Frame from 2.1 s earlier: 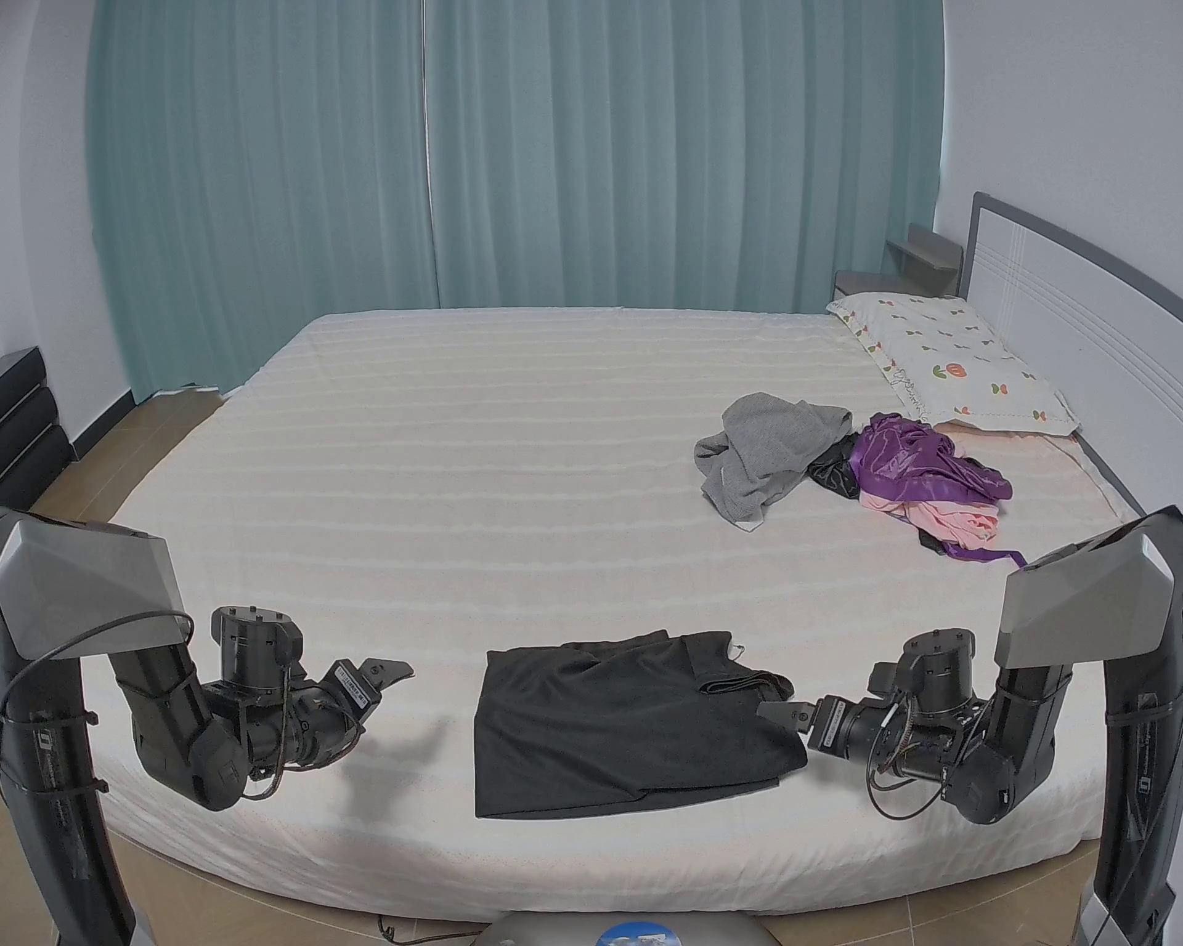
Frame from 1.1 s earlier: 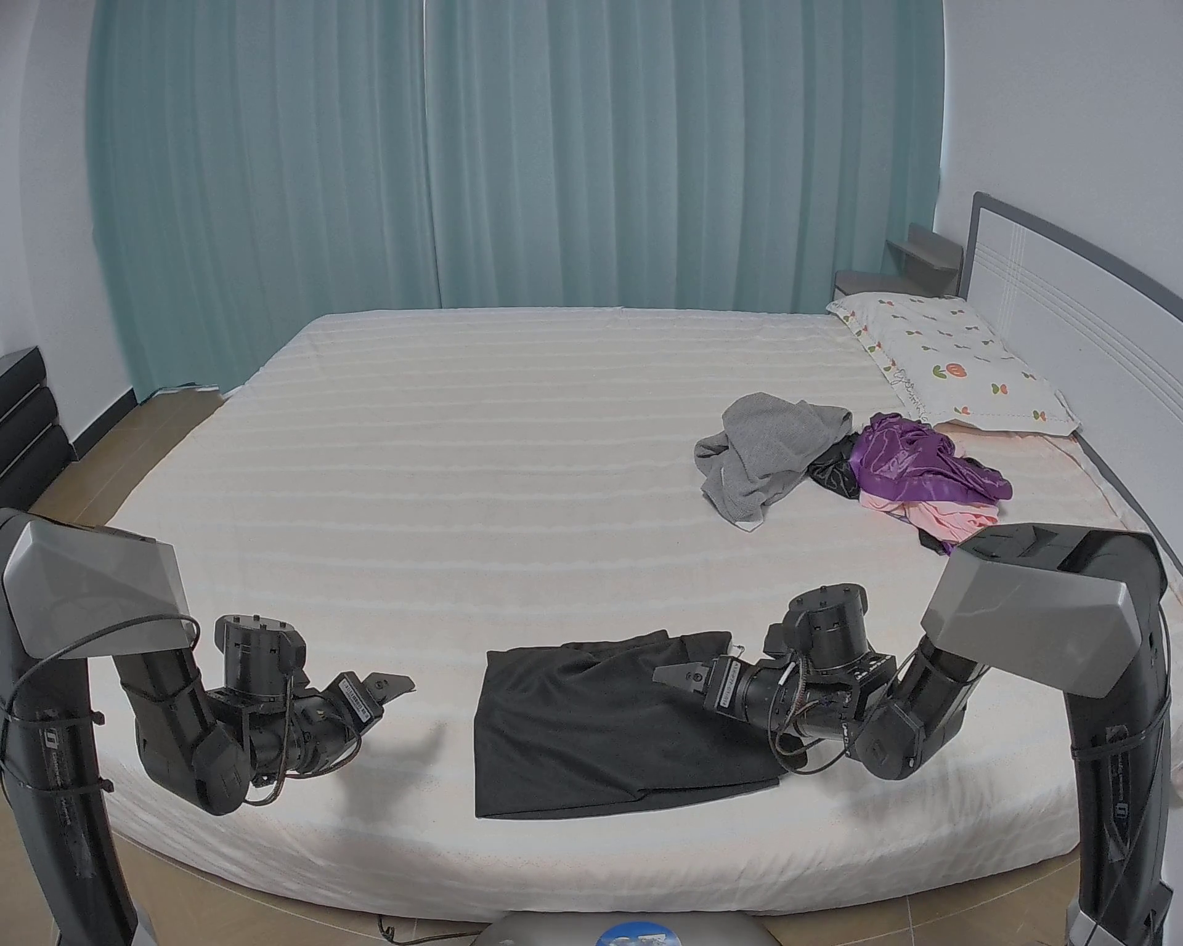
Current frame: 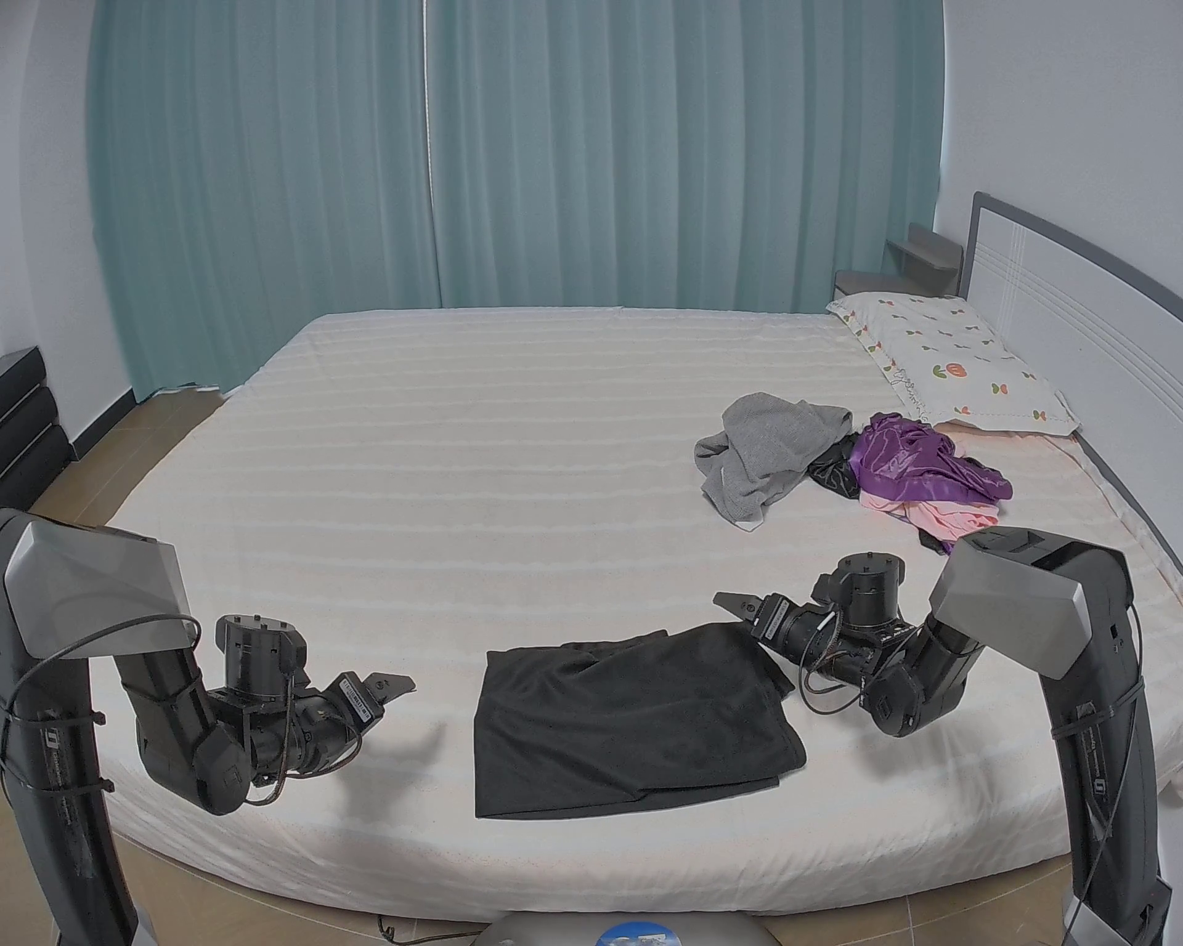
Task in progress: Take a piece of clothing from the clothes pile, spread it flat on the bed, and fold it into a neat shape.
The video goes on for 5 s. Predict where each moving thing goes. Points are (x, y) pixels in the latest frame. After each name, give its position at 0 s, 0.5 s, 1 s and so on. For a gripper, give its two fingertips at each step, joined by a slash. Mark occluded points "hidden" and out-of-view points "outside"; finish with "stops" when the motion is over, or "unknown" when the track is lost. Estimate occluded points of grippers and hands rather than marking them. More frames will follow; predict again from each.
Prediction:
robot's left gripper: (358, 733)/(411, 686) (359, 733)/(411, 686) (359, 734)/(411, 687) (363, 705)/(416, 657) (439, 653)/(498, 610) (463, 665)/(527, 629) (491, 653)/(494, 651) (477, 640)/(481, 637) (474, 644)/(477, 642) (446, 663)/(506, 622) (410, 677)/(462, 625)
robot's right gripper: (720, 598)/(768, 630) (739, 619)/(742, 621) (761, 609)/(764, 611) (765, 615)/(768, 617) (764, 618)/(767, 620) (763, 618)/(765, 621) (763, 616)/(766, 618) (763, 611)/(765, 613) (766, 615)/(769, 617) (749, 608)/(795, 645) (773, 701)/(820, 725)

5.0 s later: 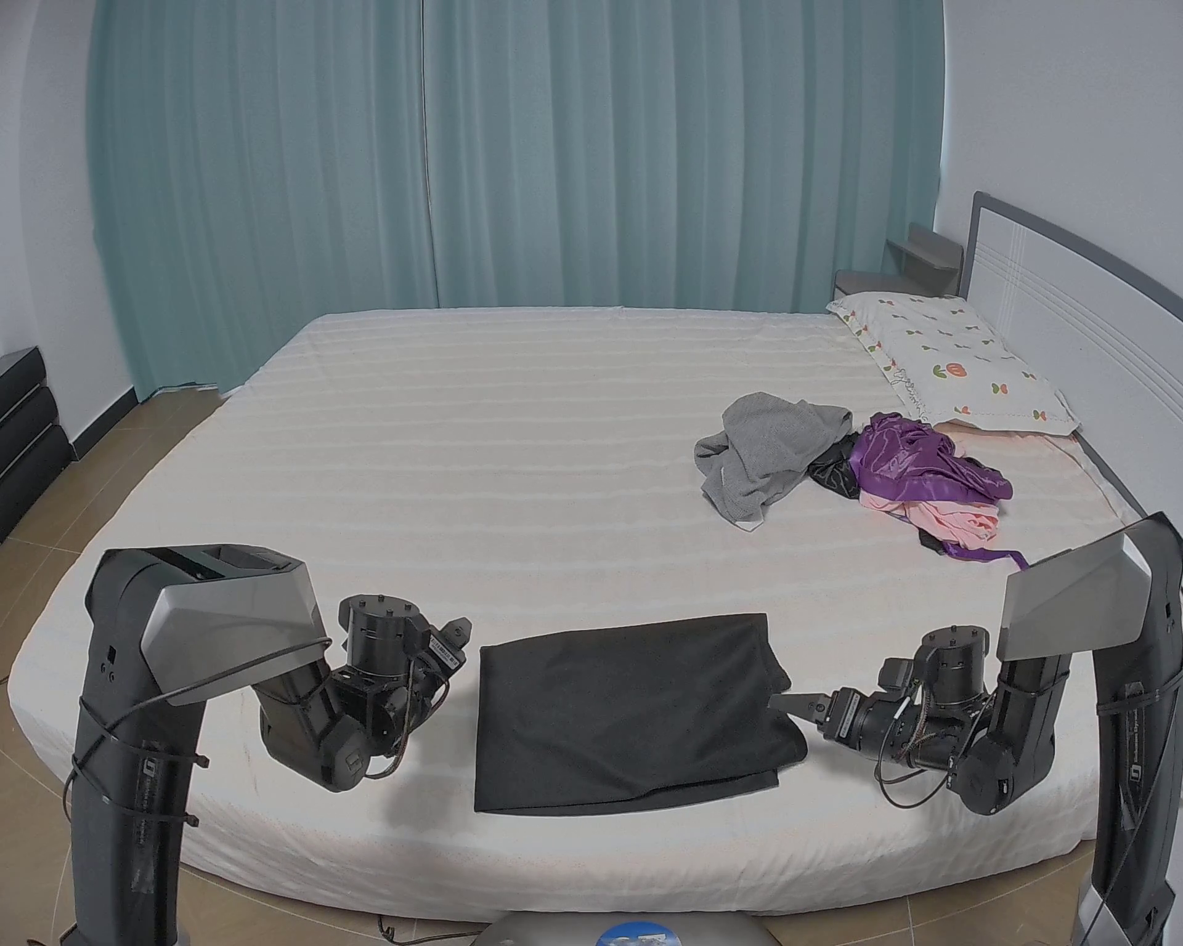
robot's left gripper: (410, 677)/(462, 625) (391, 671)/(439, 616) stops
robot's right gripper: (773, 701)/(820, 725) (755, 717)/(807, 733) (750, 720)/(805, 736) (795, 741)/(798, 742) (808, 742)/(812, 742) (786, 741)/(832, 747) (755, 650)/(808, 669) (730, 611)/(777, 640) (755, 620)/(758, 622) (765, 613)/(767, 615) (765, 619)/(767, 621)

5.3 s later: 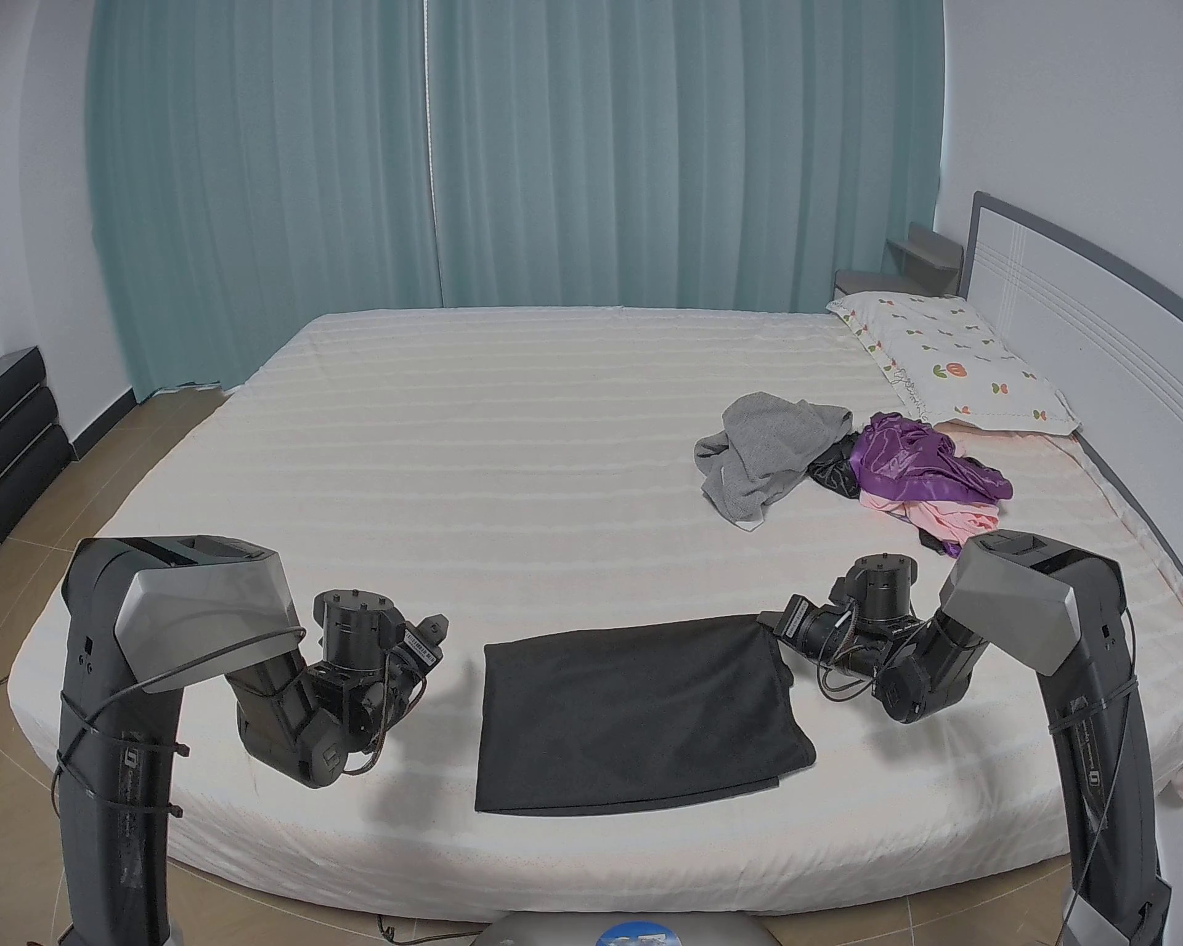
black folded trousers: (640, 715) (640, 715) (640, 708) (636, 689) (605, 695) (575, 700) stops
robot's left gripper: (390, 675)/(441, 623) (389, 676)/(441, 624) (392, 677)/(444, 625) (402, 679)/(454, 627) (409, 677)/(462, 626) (404, 684)/(465, 642) (419, 702)/(484, 664) (416, 704)/(481, 666) (445, 689)/(449, 687) (443, 690)/(447, 687) (441, 679)/(445, 677)
robot's right gripper: (763, 616)/(769, 621) (761, 587)/(800, 627) (783, 596)/(816, 644) stops

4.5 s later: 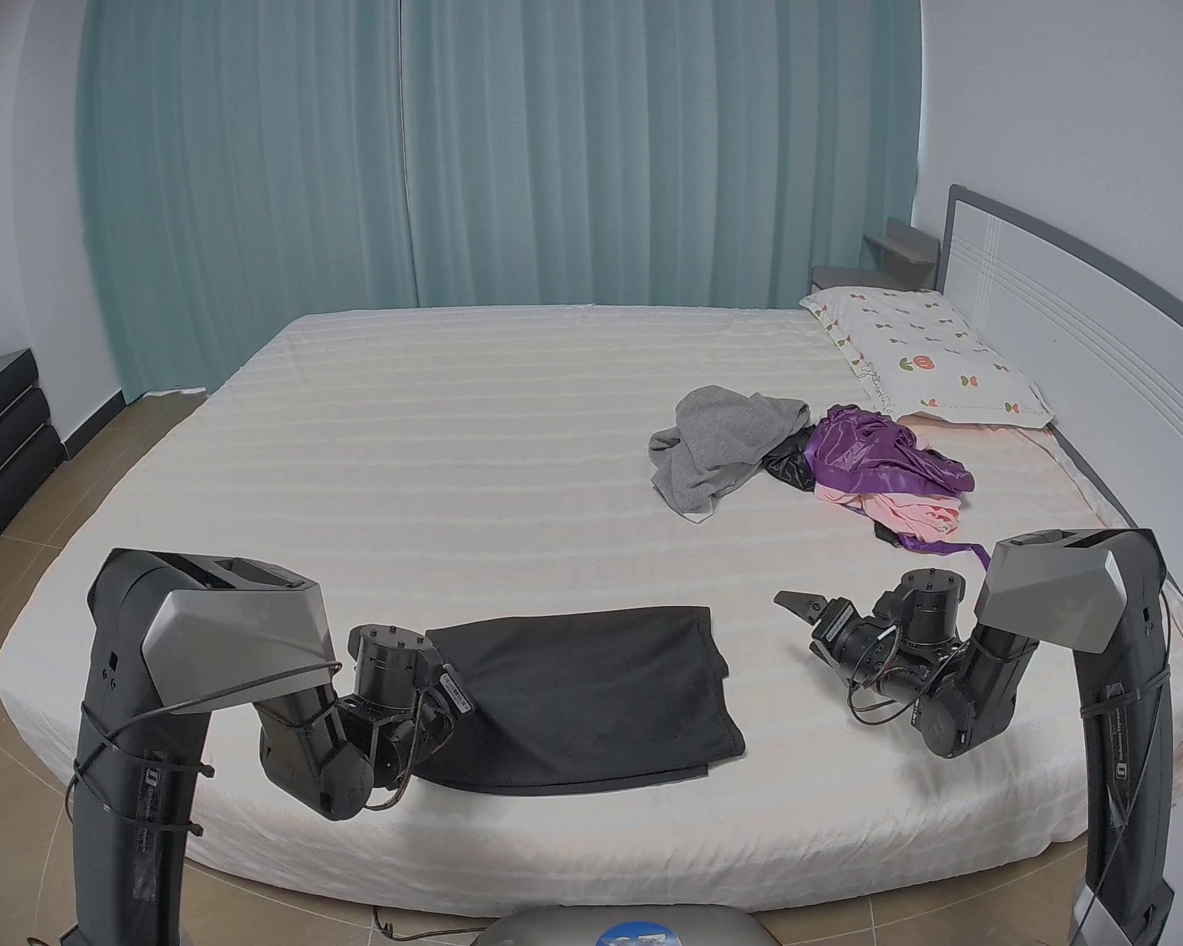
black folded trousers: (573, 700) (573, 700) (577, 700) (584, 704) (584, 706) (584, 706) (588, 710) (590, 721) stops
robot's left gripper: (443, 690)/(447, 687) (441, 679)/(445, 677) (441, 680)/(445, 678) (435, 677)/(439, 674) (433, 676)/(437, 673) (432, 677)/(437, 674) (437, 684)/(441, 681) (443, 695)/(448, 693) (414, 711)/(481, 672) (406, 697)/(469, 654) (376, 685)/(438, 638)
robot's right gripper: (780, 599)/(813, 646) (780, 600)/(813, 647) (780, 600)/(814, 647) (778, 600)/(812, 647) (778, 600)/(812, 647) (778, 601)/(812, 648) (778, 601)/(812, 647) (778, 601)/(812, 648) (777, 604)/(812, 649) (769, 617)/(806, 662) (805, 663)/(853, 702)

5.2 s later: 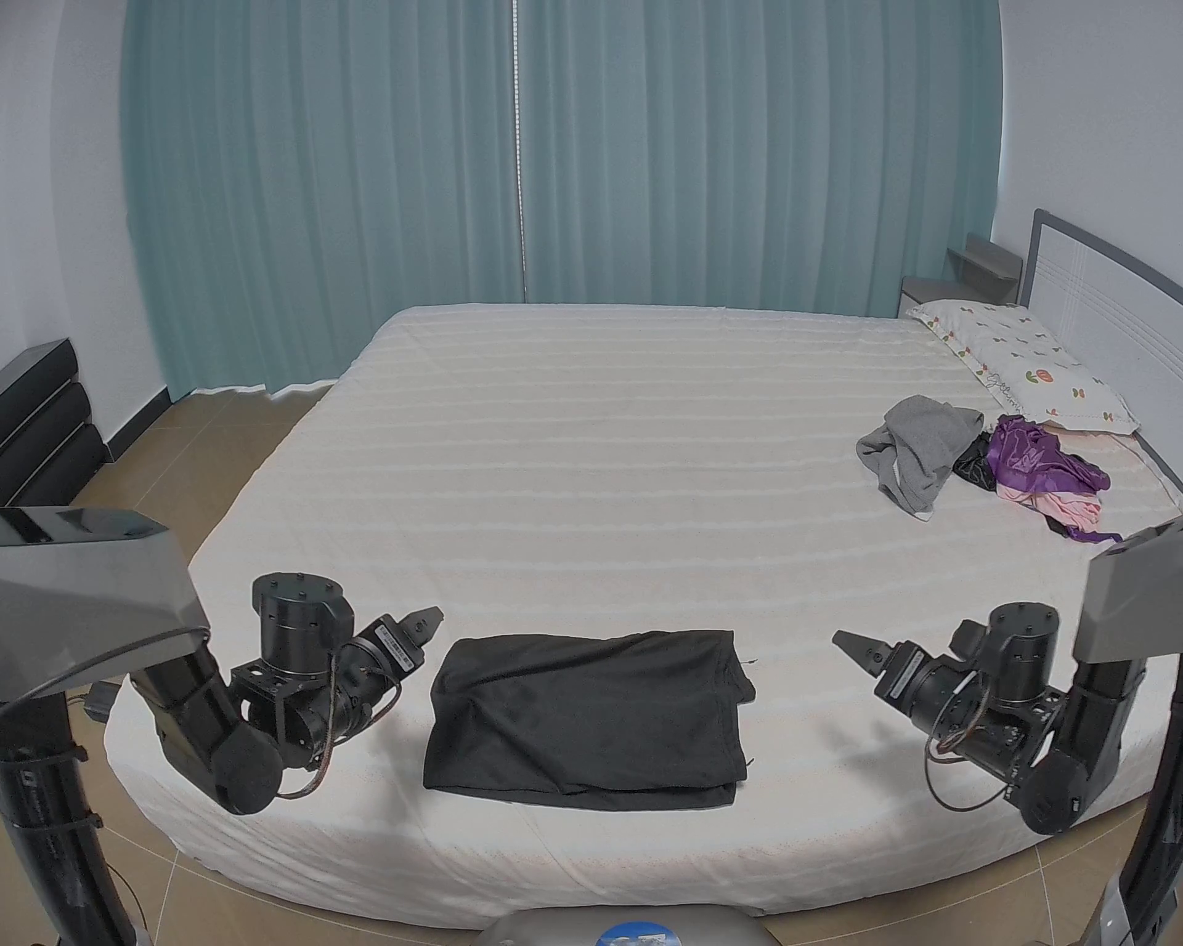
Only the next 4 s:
robot's left gripper: (369, 665)/(433, 616) (276, 582)/(355, 532) (136, 551)/(211, 498) outside/(28, 564) outside outside outside/(59, 766) (59, 788)/(143, 836) (55, 787)/(138, 831)
robot's right gripper: (838, 639)/(888, 677) (957, 573)/(1014, 604) (1066, 620)/(1115, 633) (1143, 694)/outside (1167, 735)/outside (1169, 737)/outside (1141, 765)/outside (1138, 768)/outside (1117, 789)/(1177, 752)

